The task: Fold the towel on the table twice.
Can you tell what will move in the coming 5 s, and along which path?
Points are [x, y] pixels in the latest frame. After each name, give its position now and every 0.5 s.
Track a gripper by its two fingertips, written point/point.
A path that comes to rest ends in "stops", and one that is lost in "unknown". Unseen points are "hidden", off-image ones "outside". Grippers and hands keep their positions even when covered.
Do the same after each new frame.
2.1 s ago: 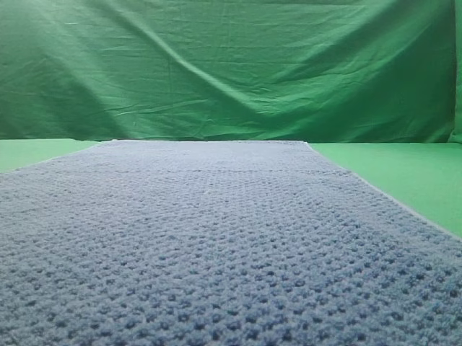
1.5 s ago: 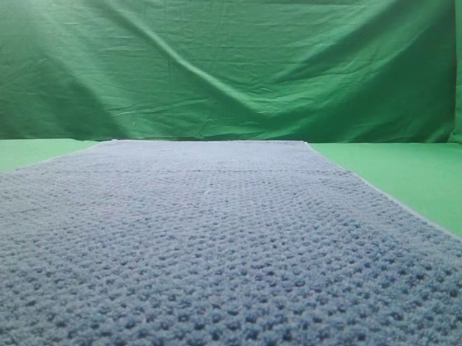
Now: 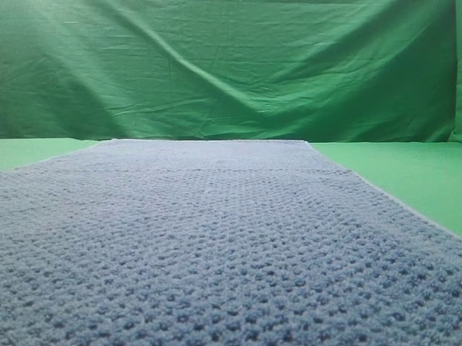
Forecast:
blue knitted towel: [222, 244] [222, 244] [222, 244] [222, 244] [222, 244] [222, 244] [222, 244] [222, 244] [222, 244] [222, 243] [222, 234]
left gripper: outside outside outside outside outside outside outside [0, 147]/[48, 142] [1, 171]/[43, 168] [7, 169]/[28, 170] [22, 153]/[31, 152]
right gripper: outside outside outside outside outside [349, 89]/[361, 92] [326, 136]/[356, 140] [299, 147]/[368, 154] [302, 168]/[363, 172] [326, 172]/[347, 170] [331, 149]/[340, 149]

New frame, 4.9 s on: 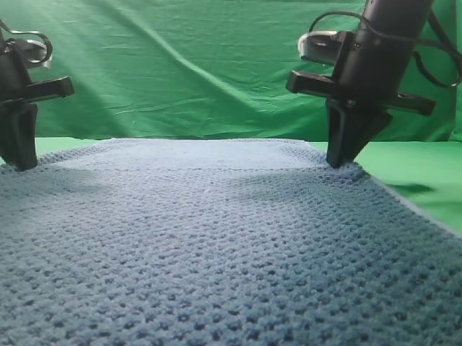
blue knitted towel: [222, 242] [220, 188] [215, 94] [217, 82] [230, 75] [224, 76] [226, 76] [231, 77] [232, 82] [231, 87] [232, 103]
left gripper: [18, 169]/[28, 169] [40, 65]/[48, 66] outside outside outside outside outside outside outside outside outside
right gripper: [333, 167]/[341, 166] [323, 60]/[331, 59] outside outside outside outside outside outside outside outside outside

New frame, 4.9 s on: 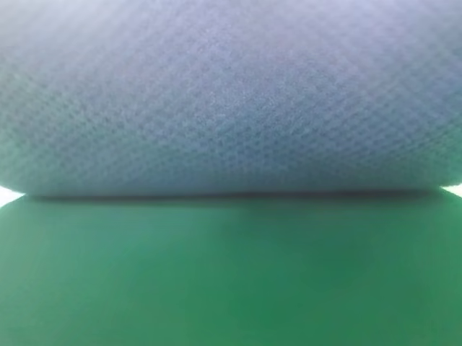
blue knitted towel: [231, 97] [234, 121] [236, 138] [236, 149] [234, 166] stops
left gripper: outside [39, 64]/[48, 62] [70, 84]/[77, 83] [79, 108]/[86, 107] [54, 131]/[112, 114] outside outside outside outside outside outside
right gripper: outside [418, 48]/[426, 50] [391, 65]/[399, 67] [367, 94]/[374, 96] [340, 88]/[398, 89] outside outside outside outside outside outside

